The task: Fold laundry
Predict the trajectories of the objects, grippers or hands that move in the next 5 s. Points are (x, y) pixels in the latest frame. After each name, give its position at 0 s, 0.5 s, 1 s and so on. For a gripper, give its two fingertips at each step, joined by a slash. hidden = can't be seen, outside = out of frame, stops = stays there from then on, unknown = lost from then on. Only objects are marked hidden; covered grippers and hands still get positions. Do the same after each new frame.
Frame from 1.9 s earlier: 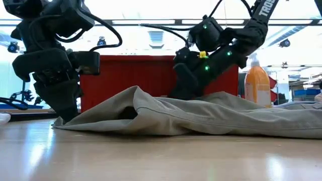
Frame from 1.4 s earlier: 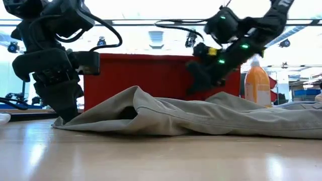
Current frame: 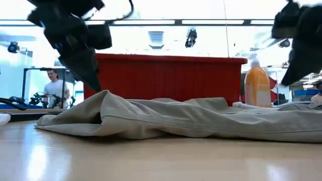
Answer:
khaki trousers: (196, 119) (196, 119) (188, 121) (174, 124) stops
left gripper: (100, 92)/(99, 75) (118, 107)/(122, 102) (118, 115)/(123, 113) (106, 116)/(111, 115) (131, 75)/(119, 72) (117, 110)/(112, 105) (120, 116)/(121, 113) (120, 117)/(123, 115) stops
right gripper: (282, 85)/(302, 79) outside outside outside outside outside outside (317, 107)/(321, 108) outside outside outside

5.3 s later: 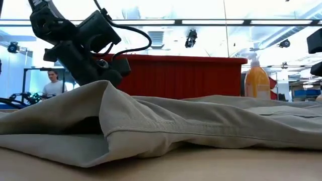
khaki trousers: (172, 124) (178, 124) (179, 125) (179, 125) (179, 125) (176, 124) (174, 123) (177, 124) (179, 124) (184, 123) (189, 123)
left gripper: (120, 117)/(123, 115) (120, 117)/(123, 115) (122, 114)/(123, 112) (135, 99)/(128, 97) (139, 107)/(135, 102) (140, 112)/(140, 109) (141, 116)/(144, 114) (136, 114)/(139, 112) (131, 105)/(130, 102) (142, 86)/(132, 83) (150, 79)/(136, 77)

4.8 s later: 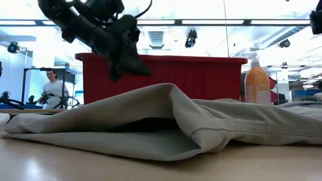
khaki trousers: (189, 123) (189, 123) (189, 123) (193, 123) (190, 125) (188, 124) (193, 116) (198, 103) (195, 94) (187, 92) (173, 92)
left gripper: (151, 74)/(136, 73) (149, 86)/(136, 84) (134, 103)/(127, 100) (134, 103)/(127, 100) (141, 94)/(131, 91) (157, 76)/(142, 73) (162, 72)/(148, 70) (162, 82)/(152, 80) (166, 103)/(163, 100) (169, 113)/(172, 110) (155, 99)/(156, 96)
right gripper: outside outside outside outside outside outside outside (273, 28)/(273, 26) (233, 22)/(236, 22) (209, 18)/(212, 19) (191, 22)/(195, 22)

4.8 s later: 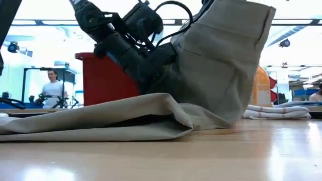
khaki trousers: (180, 92) (164, 92) (191, 93) (218, 94) (246, 96) (249, 96) (226, 95) (208, 94) (190, 93) (183, 93) (182, 93)
left gripper: (169, 114)/(172, 112) (134, 77)/(131, 73) (153, 93)/(153, 89) (173, 109)/(175, 105) (192, 124)/(197, 121) (228, 124)/(233, 122) (211, 79)/(208, 75) (194, 49)/(189, 51) (179, 26)/(176, 36) (180, 18)/(176, 28) (190, 20)/(185, 25)
right gripper: (194, 21)/(197, 22) (188, 22)/(192, 23) (211, 23)/(215, 23) (234, 25)/(237, 24) (257, 26)/(260, 25) outside (230, 18)/(234, 18) (224, 19)/(228, 19) (217, 21)/(221, 21) (214, 22)/(218, 22) (214, 22)/(218, 22)

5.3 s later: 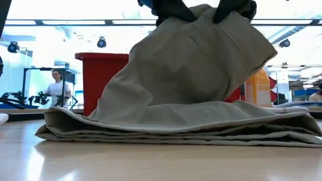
khaki trousers: (181, 93) (176, 92) (162, 92) (155, 92) (153, 92) (168, 94) (178, 96) (178, 97) (178, 96) (182, 87) (185, 86)
left gripper: (196, 21)/(191, 23) (190, 19)/(186, 21) (189, 12)/(185, 14) (184, 4)/(180, 7) (183, 4)/(179, 7) (181, 9)/(177, 11) (177, 14)/(173, 16) (171, 19)/(168, 21) (166, 24)/(163, 26) (166, 29)/(163, 30) (165, 31)/(162, 32)
right gripper: (214, 23)/(218, 23) (257, 22)/(277, 14) (270, 68)/(283, 53) (238, 55)/(246, 63) (223, 46)/(228, 48) (227, 30)/(231, 31) (229, 19)/(233, 20) (220, 17)/(224, 17) (213, 17)/(217, 18) (210, 28)/(214, 28) (210, 30)/(214, 29)

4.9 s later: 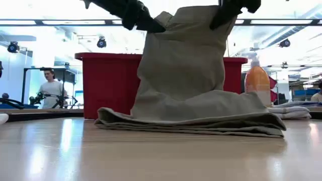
khaki trousers: (185, 85) (185, 87) (191, 89) (203, 94) (211, 104) (215, 112) (221, 114) (221, 115) stops
left gripper: (166, 31)/(163, 32) (162, 34)/(160, 33) (165, 46)/(163, 43) (167, 68)/(167, 64) (164, 93)/(165, 87) (159, 112)/(164, 105) (159, 77)/(169, 69) (172, 60)/(172, 56) (185, 42)/(175, 43) (191, 59)/(181, 58) (193, 100)/(189, 91)
right gripper: (210, 29)/(214, 28) (209, 34)/(212, 32) (213, 39)/(216, 36) (233, 64)/(234, 60) (250, 95)/(251, 89) (271, 117)/(263, 108) (306, 100)/(265, 82) (283, 70)/(264, 64) (259, 41)/(264, 46) (235, 53)/(246, 55) (211, 92)/(217, 84)

